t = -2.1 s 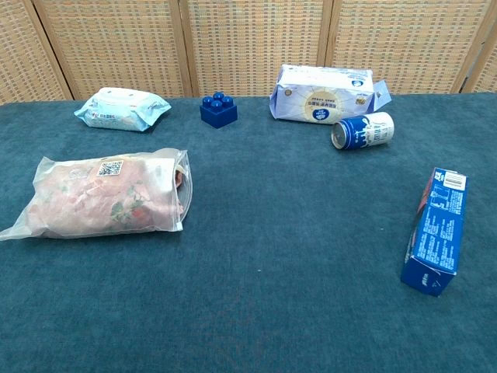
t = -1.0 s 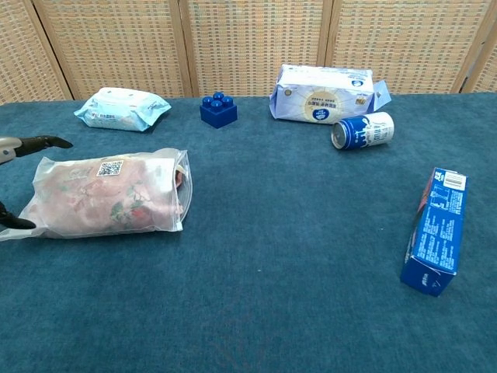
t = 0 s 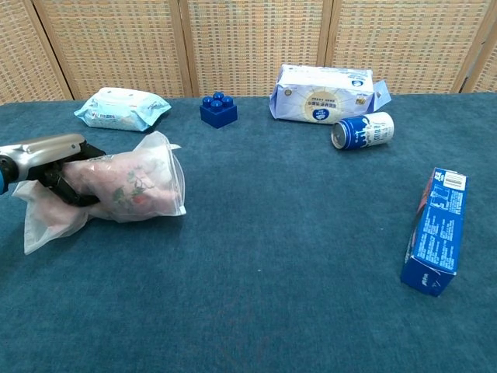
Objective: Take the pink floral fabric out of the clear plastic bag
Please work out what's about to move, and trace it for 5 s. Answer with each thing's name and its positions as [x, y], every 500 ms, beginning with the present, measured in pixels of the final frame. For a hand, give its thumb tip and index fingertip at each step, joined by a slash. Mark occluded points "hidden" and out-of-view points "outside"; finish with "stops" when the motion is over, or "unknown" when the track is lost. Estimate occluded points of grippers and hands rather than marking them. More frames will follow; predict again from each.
clear plastic bag: [107, 188] [147, 127] [250, 81] [308, 69] [332, 59] [348, 47] [354, 33] [358, 23] [356, 21] [356, 17] [358, 15]
pink floral fabric: [107, 188] [146, 129] [248, 85] [305, 75] [329, 63] [343, 51] [349, 37] [352, 27] [349, 25] [350, 21] [351, 19]
left robot hand: [98, 200]/[116, 165] [130, 149]/[144, 103] [224, 113]/[234, 57] [279, 98]/[289, 45] [302, 88]/[310, 36] [315, 80]/[323, 24] [319, 64]/[327, 9] [322, 53]/[329, 0] [322, 50]/[329, 0] [322, 46]/[329, 0] [322, 44]/[328, 0]
right robot hand: outside outside outside [472, 30]/[467, 0] [415, 37]/[408, 0] [387, 28]/[381, 0] [383, 14]/[375, 0] [379, 8]/[371, 0] [372, 8]/[364, 0] [368, 10]/[360, 0] [368, 5]/[360, 0]

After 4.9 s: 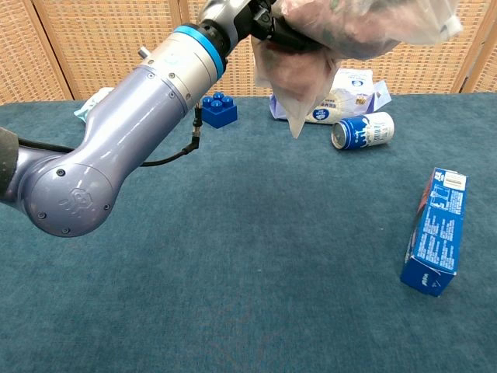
clear plastic bag: [359, 16] [357, 12] [351, 19] [341, 26] [340, 33] [349, 33] [359, 78] [325, 134] [273, 163] [234, 156] [216, 161]
pink floral fabric: [352, 19] [350, 16] [345, 22] [334, 28] [334, 37] [342, 39] [353, 85] [317, 146] [268, 173] [230, 165] [211, 170]
left robot hand: [322, 45]/[329, 0] [319, 41]/[325, 0] [315, 53]/[317, 0] [297, 55]/[294, 3] [272, 83]/[276, 1] [235, 81]/[247, 0] [204, 99]/[228, 9] [158, 140]/[190, 58] [127, 173]/[165, 94] [108, 194]/[153, 115] [122, 220]/[170, 145]
right robot hand: [368, 6]/[360, 0] [367, 2]/[359, 0] [365, 0]/[357, 0] [361, 5]/[353, 0] [364, 1]/[356, 0] [377, 0]/[369, 0] [392, 19]/[379, 4] [363, 87]/[349, 72] [304, 118]/[290, 101] [258, 114]/[245, 97] [234, 120]/[221, 104]

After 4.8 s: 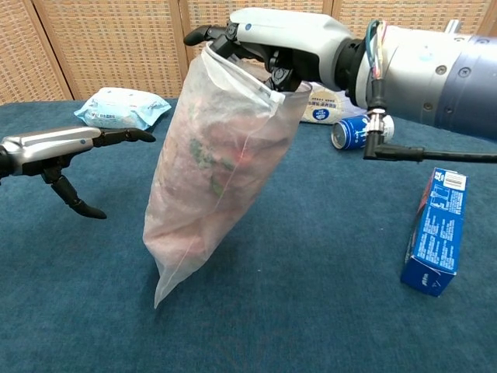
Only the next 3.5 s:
clear plastic bag: [217, 162] [213, 160] [213, 159] [212, 159] [214, 155] [164, 155] [43, 138] [20, 137]
pink floral fabric: [213, 171] [208, 169] [209, 167] [208, 166] [212, 159] [220, 142] [331, 141] [359, 163]
left robot hand: [106, 217]/[155, 140] [148, 225]/[194, 152] [159, 228]/[207, 160] [164, 216]/[194, 177] [151, 205]/[176, 169] [88, 159]/[103, 133] outside outside
right robot hand: [236, 121]/[224, 105] [231, 118]/[218, 102] [229, 117]/[217, 100] [230, 115]/[218, 99] [246, 111]/[233, 94] [295, 106]/[288, 90] [395, 96]/[395, 82] [445, 116]/[418, 46]

